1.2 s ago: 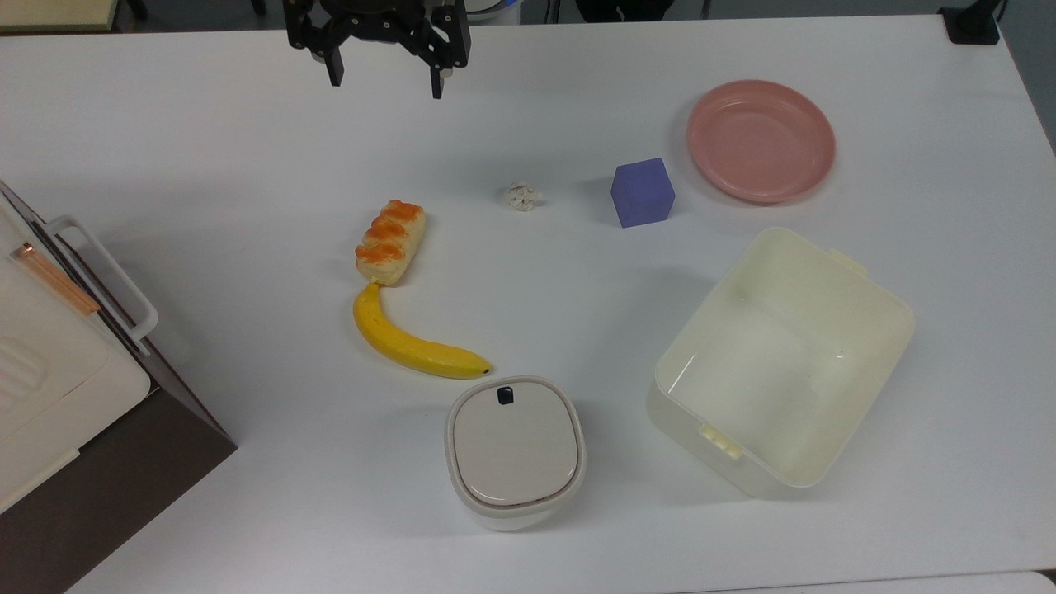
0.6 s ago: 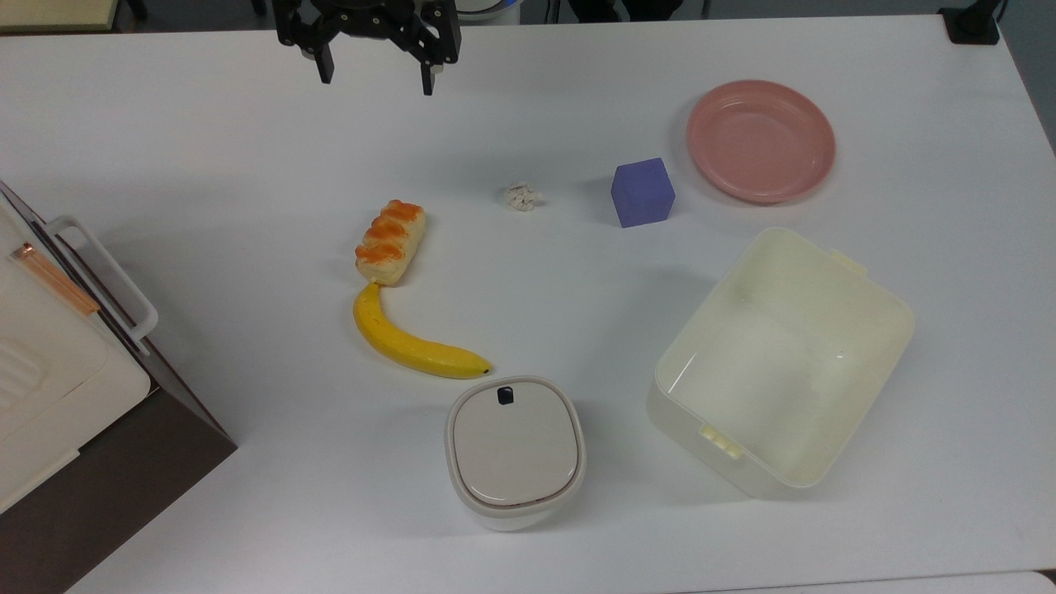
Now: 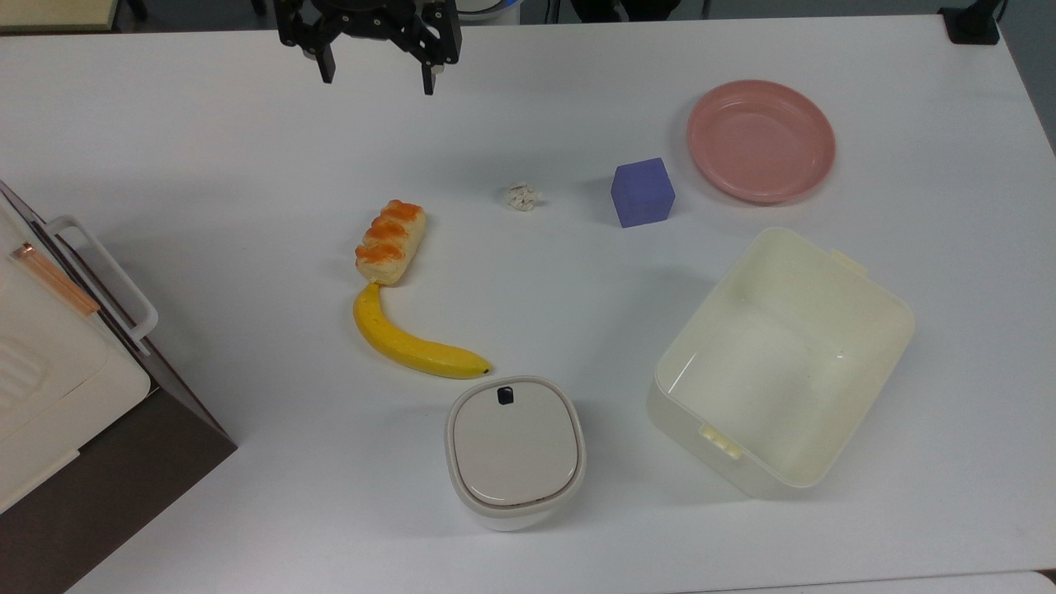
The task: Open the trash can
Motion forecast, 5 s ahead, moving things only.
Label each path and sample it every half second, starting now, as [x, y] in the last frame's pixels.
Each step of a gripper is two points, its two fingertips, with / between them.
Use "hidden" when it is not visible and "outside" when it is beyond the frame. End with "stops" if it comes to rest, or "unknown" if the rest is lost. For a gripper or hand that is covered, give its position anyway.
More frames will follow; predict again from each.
black robot gripper: [327, 81]/[429, 92] [327, 79]/[429, 91] [327, 79]/[429, 91] [327, 81]/[429, 91] [327, 81]/[430, 91] [333, 83]/[436, 91] [347, 97]/[439, 104] [390, 157]/[443, 160] [445, 275]/[453, 275] [467, 378]/[476, 378] [515, 412]/[523, 412]

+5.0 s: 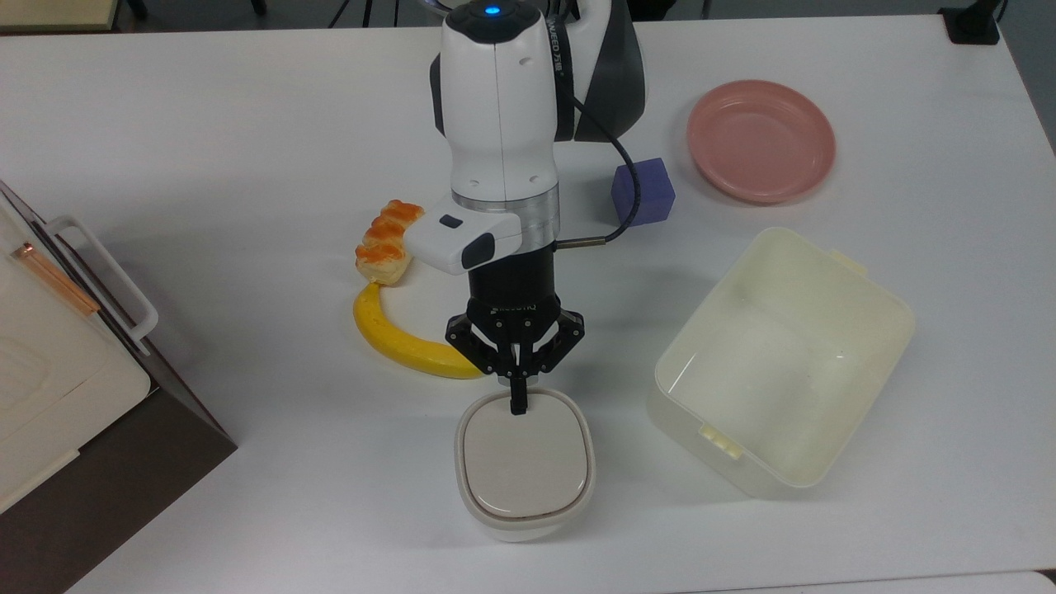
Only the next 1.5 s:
black robot gripper: [515, 412]/[523, 412] [514, 399]/[524, 399] [459, 162]/[496, 159] [408, 99]/[508, 92]

